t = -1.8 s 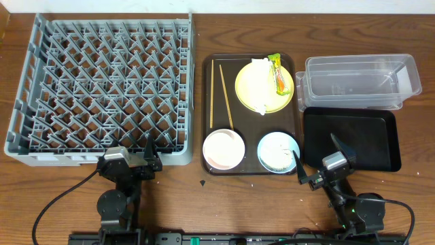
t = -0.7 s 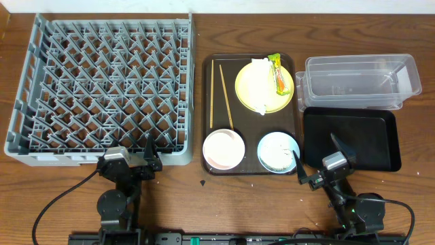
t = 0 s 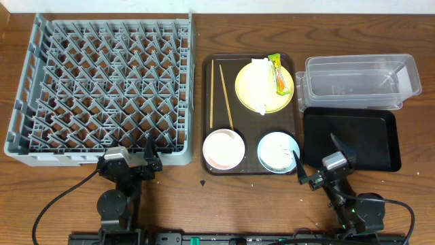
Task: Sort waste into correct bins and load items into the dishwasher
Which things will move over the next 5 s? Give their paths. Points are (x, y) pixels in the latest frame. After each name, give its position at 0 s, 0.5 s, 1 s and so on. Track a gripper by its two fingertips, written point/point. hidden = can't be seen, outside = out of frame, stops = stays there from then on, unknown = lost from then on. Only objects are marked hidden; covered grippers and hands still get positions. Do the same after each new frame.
white paper napkin: (259, 84) (259, 84) (259, 84) (259, 84) (259, 85) (262, 82) (302, 76) hidden hidden (341, 84) hidden
green and orange snack wrapper: (279, 74) (279, 74) (279, 74) (279, 74) (279, 74) (279, 74) (279, 74) (279, 74) (279, 74) hidden (298, 63)
robot's left gripper: (117, 141)/(150, 137) (124, 138)/(156, 138) (122, 115)/(158, 119) (144, 109)/(174, 108) (150, 117)/(178, 112) (157, 117)/(185, 120) (133, 120)/(169, 129) stops
robot's right gripper: (294, 151)/(329, 135) (292, 150)/(328, 132) (296, 110)/(333, 88) (264, 60)/(291, 53) (242, 90)/(265, 87) (263, 91)/(263, 91) (319, 54)/(319, 54) (325, 69)/(335, 79) (269, 61)/(287, 63) (271, 75)/(287, 76) (285, 64)/(285, 64)

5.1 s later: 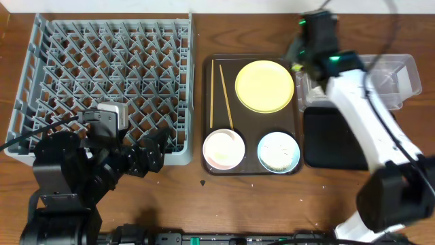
green and orange snack wrapper: (298, 63) (328, 81) hidden (334, 82) (334, 82) hidden hidden hidden hidden hidden hidden
white cup: (223, 147) (223, 147) (223, 147) (223, 147) (223, 146) (234, 115) (234, 102) (222, 116) (210, 117) (203, 112) (145, 114)
robot's left gripper: (131, 120)/(167, 128) (131, 120)/(167, 128) (131, 120)/(167, 128) (131, 120)/(167, 128) (131, 120)/(167, 128) (135, 112)/(169, 119) (186, 99)/(199, 112) (197, 108)/(201, 123) (208, 120)/(209, 132) (202, 113)/(209, 119) (136, 128)/(155, 119)
robot's right gripper: (305, 47)/(305, 47) (344, 59)/(352, 72) (290, 62)/(308, 68) (223, 136)/(237, 131) (229, 140)/(231, 139) (245, 121)/(245, 121) (251, 82)/(251, 82) (230, 101)/(230, 101) (211, 104)/(211, 104) (219, 103)/(221, 83) (239, 111)/(257, 100)

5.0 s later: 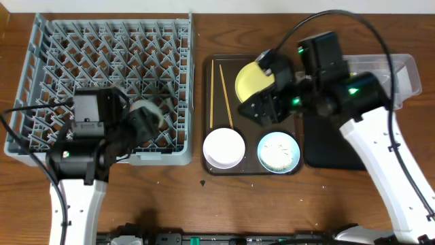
white cup: (145, 114) (128, 136) (128, 139) hidden hidden hidden hidden hidden hidden hidden hidden
light blue bowl: (278, 152) (278, 152) (278, 152) (278, 152) (279, 151) (280, 147) (282, 141) (291, 126) (319, 125) (331, 125) (339, 124)
rice food scraps: (277, 154) (277, 154) (277, 154) (277, 154) (278, 153) (280, 149) (282, 143) (294, 129) (327, 138) (338, 144) (342, 147)
robot's left gripper: (136, 128)/(155, 119) (115, 139)/(134, 127) (119, 141)/(143, 124) (137, 122)/(163, 114) (137, 124)/(173, 130) stops
robot's right gripper: (239, 111)/(257, 100) (234, 121)/(254, 108) (235, 122)/(255, 108) (251, 116)/(270, 114) (257, 141)/(268, 141) (263, 140)/(263, 140) (263, 138)/(263, 138) (266, 120)/(266, 120) (318, 115)/(318, 115) (341, 120)/(341, 120) (351, 119)/(351, 119)

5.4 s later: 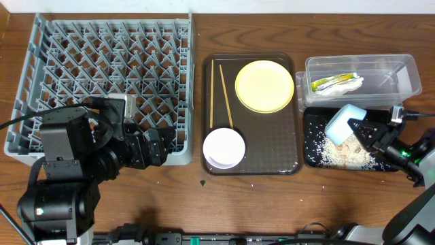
light blue bowl: (345, 124) (345, 131) (303, 131) (277, 143) (266, 142) stops
wooden chopstick: (226, 97) (226, 97) (226, 97) (226, 97) (226, 97) (226, 97) (223, 96) (205, 89) (188, 82) (181, 83) (183, 92)
robot's left gripper: (138, 124)/(173, 130) (138, 124)/(173, 130) (138, 124)/(173, 130) (138, 122)/(173, 127) (158, 109)/(191, 109) (213, 104)/(233, 106) (224, 107)/(234, 107) (226, 109)/(228, 109) (189, 82)/(191, 82) (182, 94)/(184, 94) (178, 94)/(181, 94)
robot's right gripper: (350, 121)/(350, 121) (348, 125)/(348, 125) (304, 123)/(304, 123) (260, 146)/(260, 146) (269, 124)/(287, 122) (289, 109)/(307, 111) stops

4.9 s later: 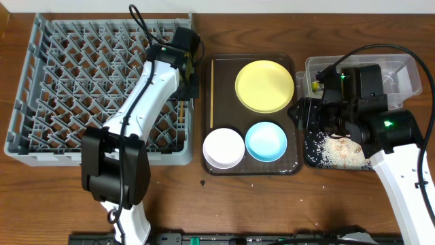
wooden chopstick: (211, 94) (211, 94) (211, 94) (211, 94) (219, 95) (225, 95) (214, 95) (194, 97) (179, 98) stops
robot's left gripper: (180, 94)/(182, 94) (181, 96)/(187, 96) (213, 85)/(228, 88) (210, 97)/(222, 99) (222, 100)/(231, 102) (227, 102)/(228, 102) (215, 89)/(216, 89) (181, 89)/(182, 90) (175, 96)/(179, 96) (204, 95)/(216, 97) (243, 111)/(256, 116)
robot's right gripper: (289, 111)/(306, 113) (289, 111)/(306, 113) (289, 111)/(306, 113) (289, 112)/(306, 114) (289, 112)/(306, 114) (289, 112)/(306, 114) (289, 112)/(306, 115) (289, 113)/(306, 115) (289, 113)/(306, 115) (289, 113)/(307, 115) (305, 117)/(329, 125)

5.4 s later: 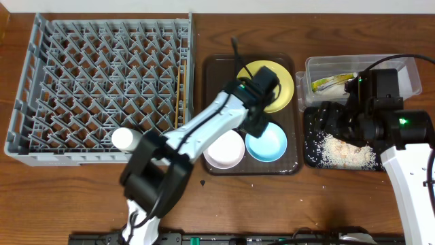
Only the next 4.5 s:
light blue bowl: (266, 142) (269, 142) (229, 108) (120, 79) (121, 91) (137, 89) (134, 85) (131, 82) stops
robot's left gripper: (249, 125)/(260, 131) (254, 136)/(255, 136) (193, 88)/(194, 89) (108, 75)/(109, 75) (109, 87)/(110, 88) (127, 85)/(128, 85) (120, 81)/(122, 81) (115, 76)/(116, 76) stops

